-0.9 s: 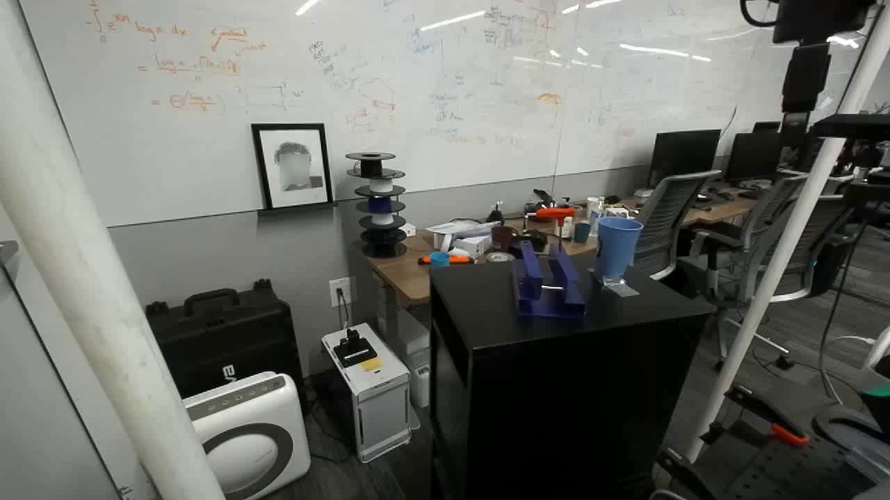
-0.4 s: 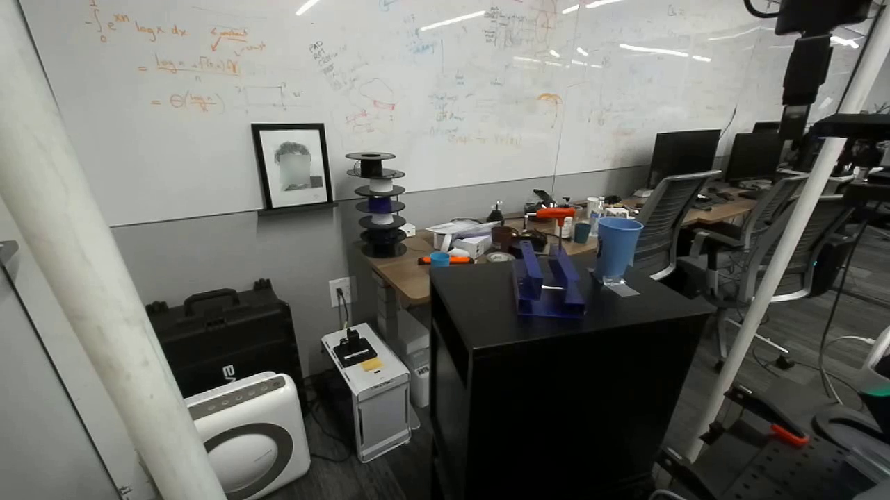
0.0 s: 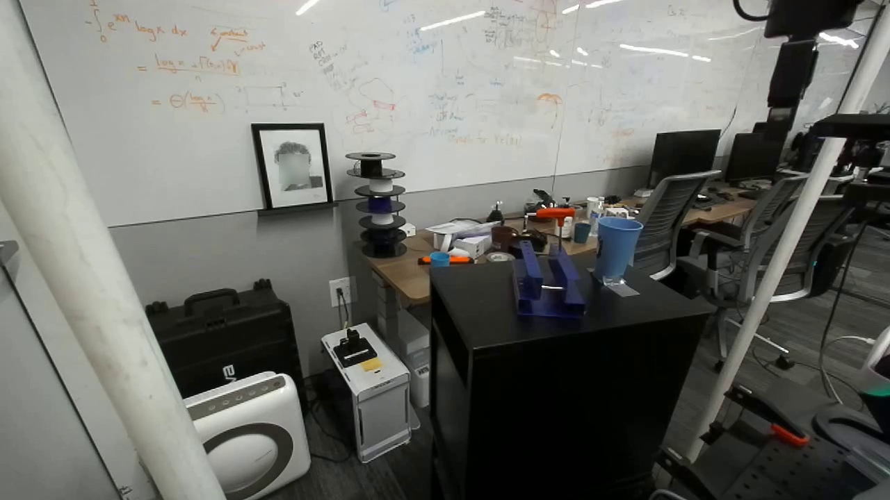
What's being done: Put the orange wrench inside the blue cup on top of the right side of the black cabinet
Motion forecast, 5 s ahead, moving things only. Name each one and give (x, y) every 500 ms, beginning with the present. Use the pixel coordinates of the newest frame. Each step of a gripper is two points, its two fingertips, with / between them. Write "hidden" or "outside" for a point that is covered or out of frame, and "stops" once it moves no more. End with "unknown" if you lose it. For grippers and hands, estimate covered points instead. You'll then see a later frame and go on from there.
orange T-handle wrench: (558, 226) (558, 226) (558, 226) (558, 226) (558, 226) (559, 225) (569, 196) (579, 165) (592, 145) (611, 156) (627, 170)
black robot gripper: (776, 142)/(768, 139) (686, 151)/(682, 149) (608, 174)/(606, 169) (569, 194)/(570, 189) (560, 218)/(562, 208) (568, 218)/(568, 212) (581, 189)/(580, 184) (594, 158)/(593, 153) (608, 137)/(606, 133) (625, 148)/(623, 144) (639, 161)/(636, 156)

